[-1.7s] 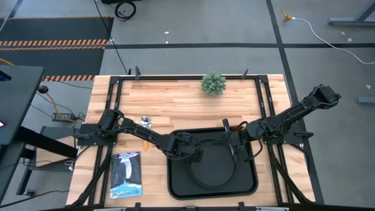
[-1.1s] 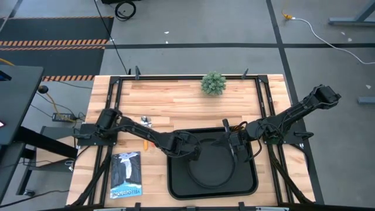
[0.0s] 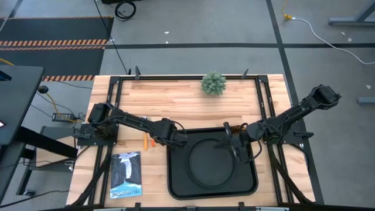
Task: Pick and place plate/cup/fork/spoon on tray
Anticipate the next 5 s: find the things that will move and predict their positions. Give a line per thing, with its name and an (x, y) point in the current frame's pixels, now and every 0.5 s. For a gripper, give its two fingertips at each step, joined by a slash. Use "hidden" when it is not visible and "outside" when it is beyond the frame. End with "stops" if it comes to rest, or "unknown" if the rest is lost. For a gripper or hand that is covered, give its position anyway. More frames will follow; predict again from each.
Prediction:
fork with orange handle: (151, 132) (151, 132) (151, 132) (151, 132) (151, 132) (151, 132) (151, 132) (151, 132) (152, 132) (165, 131) (176, 137)
robot's left gripper: (158, 135)/(160, 137) (152, 134)/(155, 135) (150, 133)/(151, 133) (150, 133)/(156, 133) (151, 130)/(156, 130) (149, 130)/(154, 130) (149, 131)/(154, 131) (150, 131)/(154, 131) (153, 132)/(154, 132) (163, 126)/(164, 126) (178, 136)/(179, 136)

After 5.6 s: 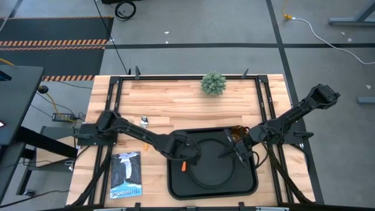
fork with orange handle: (186, 154) (185, 157) (187, 159) (191, 161) (191, 163) stops
round black plate: (211, 163) (211, 163) (214, 164) (218, 164) stops
robot's left gripper: (186, 152)/(187, 152) (184, 155)/(184, 155) (189, 158)/(189, 158) (190, 160)/(190, 160) (192, 161)/(193, 161) (188, 164)/(189, 164) (190, 165)/(191, 165) (192, 165)/(193, 165) (192, 164)/(193, 164) (188, 164)/(192, 164) (179, 160)/(183, 161)
robot's right gripper: (219, 158)/(219, 158) (220, 159)/(220, 158) (220, 159)/(220, 158) (220, 159)/(220, 158) (222, 162)/(222, 162) stops

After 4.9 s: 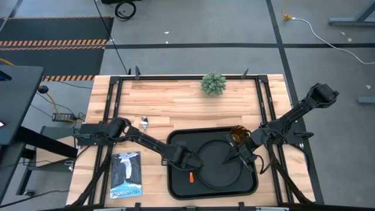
spoon with yellow-orange handle: (145, 133) (145, 133) (145, 133) (145, 133) (145, 133) (146, 133) (148, 132) (159, 130) (175, 140) (190, 151) (187, 156)
robot's left gripper: (181, 162)/(186, 162) (167, 151)/(171, 152) (154, 143)/(155, 143) (146, 137)/(148, 137) (143, 134)/(148, 134) (145, 134)/(148, 134) (148, 133)/(150, 133) (159, 130)/(161, 130) (175, 139)/(177, 139) (190, 151)/(192, 151) (184, 160)/(186, 161)

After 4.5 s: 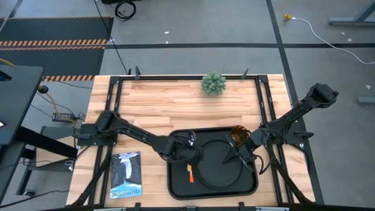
spoon with yellow-orange handle: (190, 151) (187, 156) (184, 160) (181, 164) stops
robot's left gripper: (190, 151)/(192, 151) (184, 160)/(186, 161) (182, 164)/(184, 164) (180, 164)/(182, 164) (180, 166)/(183, 166) (180, 166)/(185, 166) (178, 164)/(183, 165) (182, 156)/(187, 157) (213, 138)/(214, 142) (212, 121)/(212, 122) (204, 115)/(204, 115)
robot's right gripper: (223, 165)/(223, 164) (223, 165)/(223, 164) (223, 165)/(223, 164) (224, 165)/(223, 165) (224, 165)/(223, 165) (224, 165)/(223, 165) (224, 165)/(223, 165) (224, 165)/(223, 165) (220, 153)/(220, 153) (220, 133)/(220, 133) (231, 115)/(231, 115)

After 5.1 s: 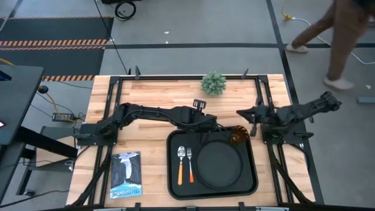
robot's left gripper: (201, 117)/(201, 117) (199, 125)/(199, 125) (195, 135)/(195, 136) (185, 133)/(185, 133) (169, 124)/(169, 125) (154, 128)/(154, 128) (144, 127)/(144, 127) (140, 128)/(140, 128) (137, 139)/(137, 139) (141, 142)/(140, 144) (141, 142)/(140, 144)
robot's right gripper: (235, 112)/(235, 112) (248, 111)/(248, 111) (242, 116)/(242, 116) (241, 117)/(241, 117) (241, 114)/(241, 114) (240, 114)/(240, 114) (240, 107)/(240, 106) stops

